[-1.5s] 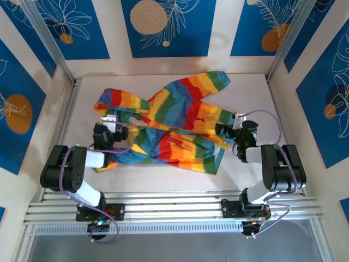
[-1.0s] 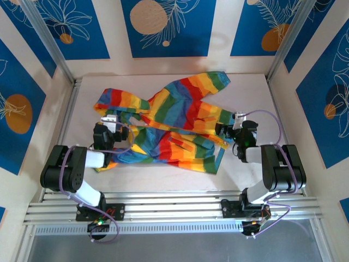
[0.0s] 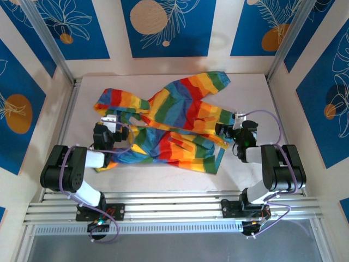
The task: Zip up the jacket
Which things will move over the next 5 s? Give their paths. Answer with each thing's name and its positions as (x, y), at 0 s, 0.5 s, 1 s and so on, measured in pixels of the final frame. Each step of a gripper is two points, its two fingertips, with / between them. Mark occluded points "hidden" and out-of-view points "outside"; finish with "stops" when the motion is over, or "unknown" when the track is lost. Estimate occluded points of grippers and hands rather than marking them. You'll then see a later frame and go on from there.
rainbow striped jacket: (168, 126) (168, 126) (168, 126) (168, 126) (168, 126) (169, 126) (172, 125) (174, 124) (174, 122) (175, 120) (175, 120)
robot's left gripper: (105, 123)/(124, 124) (105, 123)/(124, 124) (102, 119)/(120, 121) (117, 124)/(127, 123) (150, 144)/(159, 142) (138, 126)/(146, 122) (156, 117)/(164, 114) (155, 127)/(162, 125) (159, 140)/(164, 137) (151, 127)/(157, 124) (158, 126)/(164, 124)
robot's right gripper: (219, 123)/(236, 122) (219, 123)/(236, 122) (219, 114)/(236, 113) (200, 112)/(214, 111) (201, 127)/(207, 129) (186, 147)/(192, 149) (183, 139)/(190, 141) (180, 124)/(184, 125) (188, 119)/(192, 120) (193, 111)/(197, 113) (188, 106)/(193, 108)

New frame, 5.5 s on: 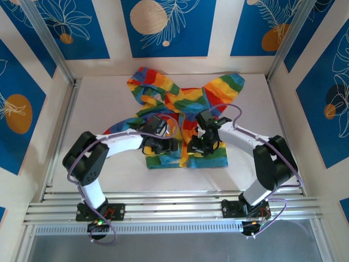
robot's left gripper: (168, 151)/(177, 150) (175, 151)/(179, 150) (173, 146)/(173, 146) (169, 150)/(169, 150) (168, 153)/(168, 153) (167, 155)/(167, 155) (166, 151)/(168, 150) (158, 145)/(164, 142) (161, 148)/(167, 145) (167, 148)/(171, 144) (171, 146)/(172, 145)
robot's right gripper: (190, 153)/(195, 154) (191, 156)/(195, 157) (191, 152)/(194, 153) (184, 144)/(187, 146) (176, 154)/(179, 155) (172, 153)/(176, 155) (174, 147)/(174, 147) (176, 146)/(176, 146) (175, 143)/(175, 143) (175, 143)/(175, 143) (174, 140)/(174, 140)

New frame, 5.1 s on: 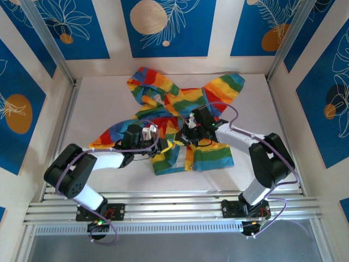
robot's left gripper: (172, 146)/(172, 146) (170, 148)/(170, 148) (162, 144)/(162, 144) (161, 146)/(161, 146) (169, 150)/(169, 150) (169, 152)/(169, 152) (171, 153)/(171, 153) (171, 153)/(171, 153) (176, 140)/(176, 140) (179, 135)/(179, 135) (187, 143)/(187, 143)
robot's right gripper: (174, 141)/(174, 141) (180, 143)/(186, 146) (192, 155)/(200, 158) (193, 159)/(193, 159) (185, 149)/(190, 149) (195, 151)/(203, 153) (192, 153)/(200, 155) (192, 150)/(192, 150) (189, 136)/(190, 136) (190, 132)/(190, 132) (193, 133)/(193, 133)

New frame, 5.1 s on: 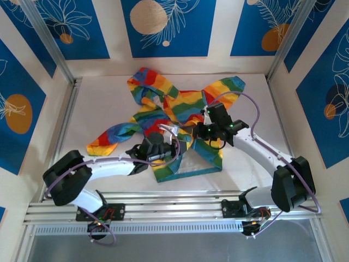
robot's left gripper: (188, 144)/(188, 144) (180, 150)/(180, 150) (177, 144)/(177, 144) (169, 146)/(169, 146) (168, 148)/(168, 148) (168, 148)/(168, 148) (168, 129)/(168, 129) (175, 126)/(175, 126) (177, 126)/(177, 126) stops
robot's right gripper: (194, 133)/(194, 133) (194, 133)/(195, 133) (187, 134)/(187, 134) (190, 146)/(191, 145) (187, 151)/(193, 149) (188, 155)/(188, 155) (189, 131)/(189, 131) (185, 127)/(185, 127) (186, 123)/(186, 123) stops

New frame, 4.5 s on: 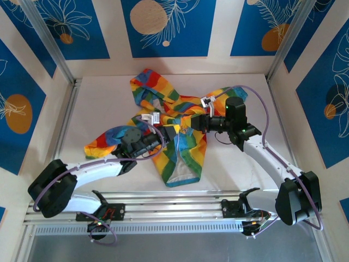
robot's left gripper: (179, 126)/(179, 126) (179, 125)/(179, 125) (179, 125)/(179, 125) (179, 125)/(179, 125) (179, 125)/(179, 125) (179, 124)/(179, 124) (180, 124)/(180, 124) (180, 125)/(180, 125) (180, 126)/(180, 126) (179, 129)/(179, 129) (170, 132)/(175, 133)

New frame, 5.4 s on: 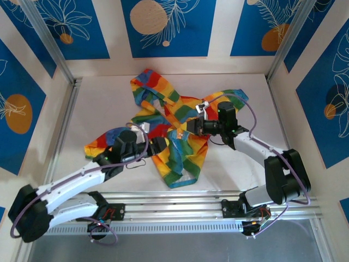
robot's left gripper: (162, 144)/(168, 142) (170, 144)/(177, 142) (168, 139)/(174, 135) (173, 135)/(177, 131) (174, 136)/(176, 134) (173, 134)/(173, 134) (166, 146)/(166, 146) (163, 147)/(163, 147) (163, 149)/(163, 149) stops
robot's right gripper: (182, 127)/(182, 127) (181, 127)/(181, 127) (181, 127)/(181, 127) (181, 128)/(181, 128) (181, 128)/(181, 128) (180, 128)/(180, 128) (181, 130)/(184, 132) (183, 134)/(186, 133) (166, 153)/(168, 149) (165, 156)/(167, 152) (165, 157)/(165, 156)

